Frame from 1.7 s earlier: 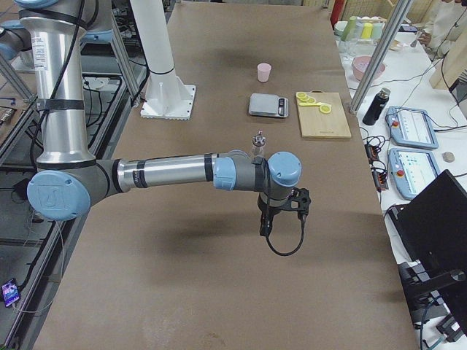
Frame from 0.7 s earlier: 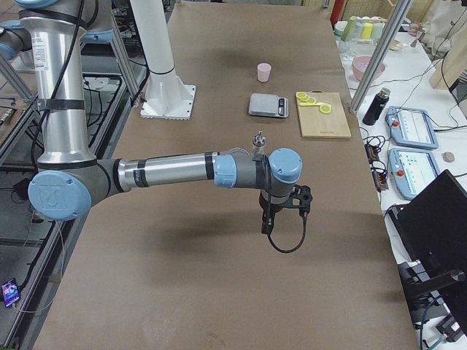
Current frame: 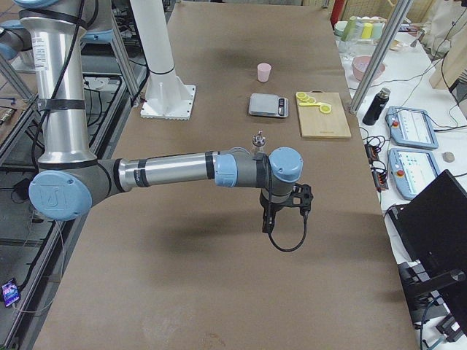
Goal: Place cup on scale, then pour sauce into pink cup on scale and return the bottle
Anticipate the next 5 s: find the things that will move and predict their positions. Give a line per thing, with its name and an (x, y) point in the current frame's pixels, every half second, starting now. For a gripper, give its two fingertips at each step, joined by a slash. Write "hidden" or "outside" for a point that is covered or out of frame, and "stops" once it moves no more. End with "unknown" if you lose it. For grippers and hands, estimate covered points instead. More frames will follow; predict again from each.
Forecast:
robot's left gripper: outside outside outside/(276, 2) (274, 18)/(275, 25) (263, 47)/(265, 55) (259, 58)/(261, 66) (261, 59)/(263, 67) (263, 62)/(265, 69) (263, 66)/(263, 67) (265, 60)/(265, 60) (270, 62)/(270, 62)
robot's right gripper: (268, 204)/(265, 228) (269, 203)/(267, 227) (273, 193)/(272, 218) (288, 173)/(290, 197) (288, 166)/(290, 190) (288, 160)/(292, 184) (287, 155)/(292, 178) (284, 148)/(290, 169) (282, 145)/(288, 166) (278, 133)/(286, 152) (269, 139)/(279, 157)

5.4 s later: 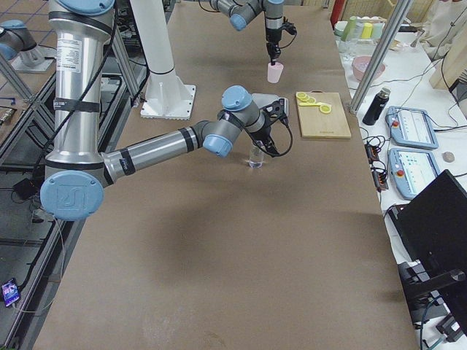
pink cup: (275, 72) (273, 79) (272, 87) (270, 94) stops
robot's left gripper: (271, 70)/(272, 70) (266, 82)/(266, 83) (266, 87)/(266, 87) (267, 88)/(267, 88) (264, 86)/(267, 90) (262, 76)/(268, 84) (264, 74)/(269, 82) (264, 72)/(268, 80) stops
robot's right gripper: (268, 135)/(276, 153) (260, 128)/(268, 146) (256, 123)/(265, 141) (254, 122)/(264, 139) (254, 122)/(263, 140) (248, 124)/(257, 142) (242, 130)/(250, 146) (240, 141)/(249, 157) (243, 144)/(251, 159) (248, 145)/(256, 159) (251, 144)/(259, 157)

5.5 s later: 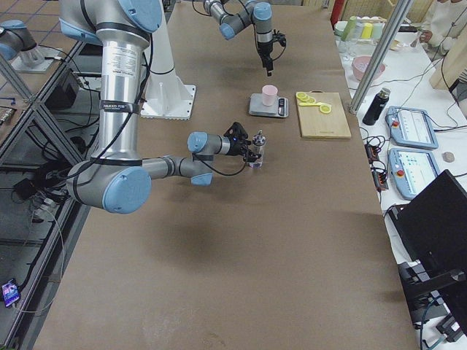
clear glass sauce bottle: (258, 151) (258, 151) (258, 151) (258, 151) (259, 151) (268, 132) (277, 113) (284, 98) stops
robot's left gripper: (264, 69)/(268, 77) (264, 69)/(268, 77) (264, 69)/(268, 77) (264, 69)/(268, 77) (264, 69)/(268, 77) (268, 65)/(272, 73) (277, 45)/(278, 53) (281, 30)/(282, 39) (285, 17)/(284, 27) stops
robot's right gripper: (252, 144)/(260, 156) (252, 148)/(261, 160) (254, 145)/(263, 157) (255, 145)/(264, 157) (259, 147)/(266, 156) (267, 135)/(274, 142) (279, 111)/(287, 115) (283, 99)/(291, 99) (283, 98)/(291, 96) (282, 102)/(289, 97) (280, 102)/(286, 94)

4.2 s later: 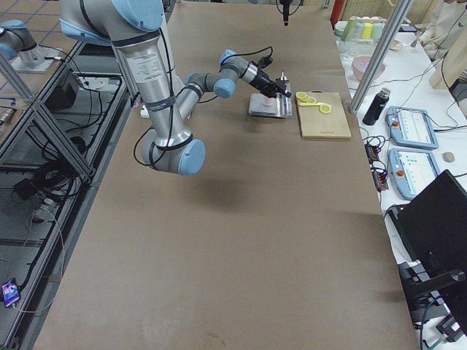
clear glass sauce bottle: (283, 97) (282, 98) (280, 100) (279, 101) (278, 102) (278, 101) (277, 101) (280, 99) (282, 100) (283, 106) (284, 119)
robot's right gripper: (283, 100)/(290, 97) (281, 102)/(288, 96) (279, 103)/(284, 94) (279, 107)/(284, 97) (280, 106)/(284, 95) (279, 105)/(283, 94) (279, 103)/(283, 93) (281, 103)/(286, 95) (283, 100)/(290, 96) (283, 108)/(289, 110) (285, 114)/(289, 122)

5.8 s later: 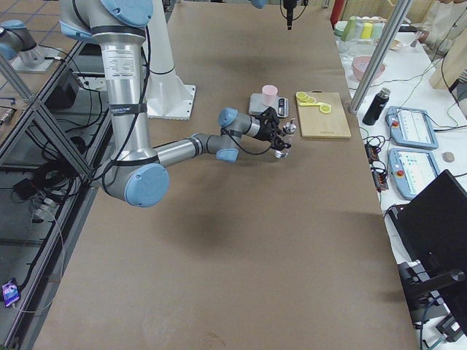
clear glass sauce bottle: (285, 141) (285, 143) (285, 146) (284, 148) (282, 149) (281, 150) (279, 149) (277, 149) stops
robot's right gripper: (286, 137)/(290, 147) (286, 140)/(290, 150) (286, 142)/(289, 153) (284, 144)/(288, 154) (284, 146)/(287, 156) (282, 146)/(286, 156) (282, 145)/(286, 156) (280, 144)/(285, 158) (273, 144)/(278, 158) (265, 141)/(271, 156) (254, 130)/(260, 147)

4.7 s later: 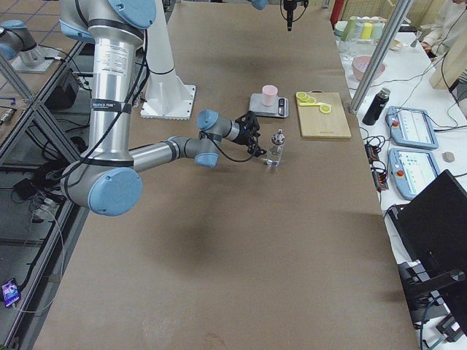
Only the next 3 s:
robot's left gripper: (288, 22)/(287, 32) (288, 22)/(287, 32) (288, 22)/(288, 32) (290, 17)/(290, 26) outside/(285, 7) outside/(274, 4) outside/(273, 2)
robot's right gripper: (261, 138)/(266, 153) (255, 126)/(261, 144) (273, 124)/(277, 144) (276, 165)/(283, 186) (248, 209)/(251, 233) (241, 220)/(241, 245) (242, 218)/(240, 243)

